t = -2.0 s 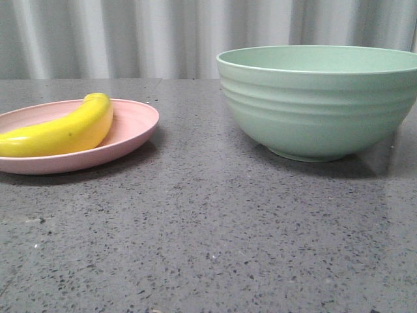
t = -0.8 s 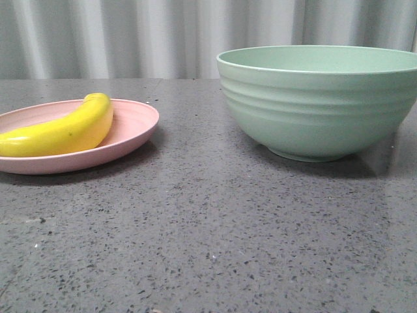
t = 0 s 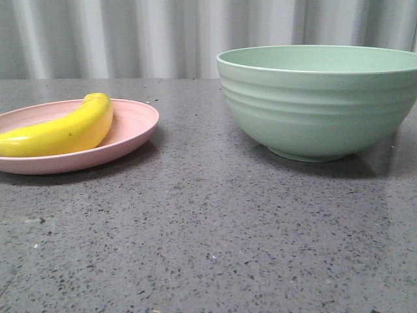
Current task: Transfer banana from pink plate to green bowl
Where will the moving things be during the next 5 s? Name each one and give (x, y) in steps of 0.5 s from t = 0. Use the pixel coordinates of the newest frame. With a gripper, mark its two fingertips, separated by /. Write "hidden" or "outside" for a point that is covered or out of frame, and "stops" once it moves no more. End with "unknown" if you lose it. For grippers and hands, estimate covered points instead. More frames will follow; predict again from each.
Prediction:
yellow banana: (60, 131) (60, 131) (60, 131) (60, 131) (60, 131) (60, 131) (60, 131) (60, 131) (60, 131) (67, 102) (75, 67)
left black gripper: outside outside outside outside outside outside outside (3, 25)/(1, 13) (71, 119)/(54, 107) (94, 118)/(74, 103) (106, 92)/(84, 75)

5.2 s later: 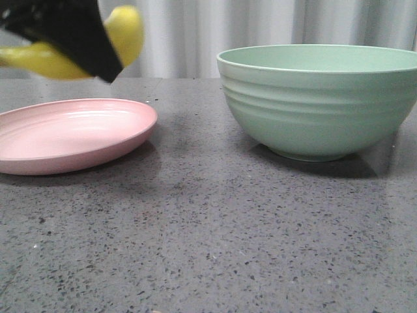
yellow banana: (78, 52) (134, 14) (137, 34) (139, 23) (142, 13) (233, 10) (302, 31) (309, 61) (295, 78) stops
left black gripper: (111, 82)/(89, 64) (180, 48)/(152, 33) (175, 73)/(147, 52) outside outside outside outside outside outside outside outside
right black gripper: outside outside (212, 0)/(220, 21) outside outside outside (300, 6)/(352, 0) outside outside outside outside

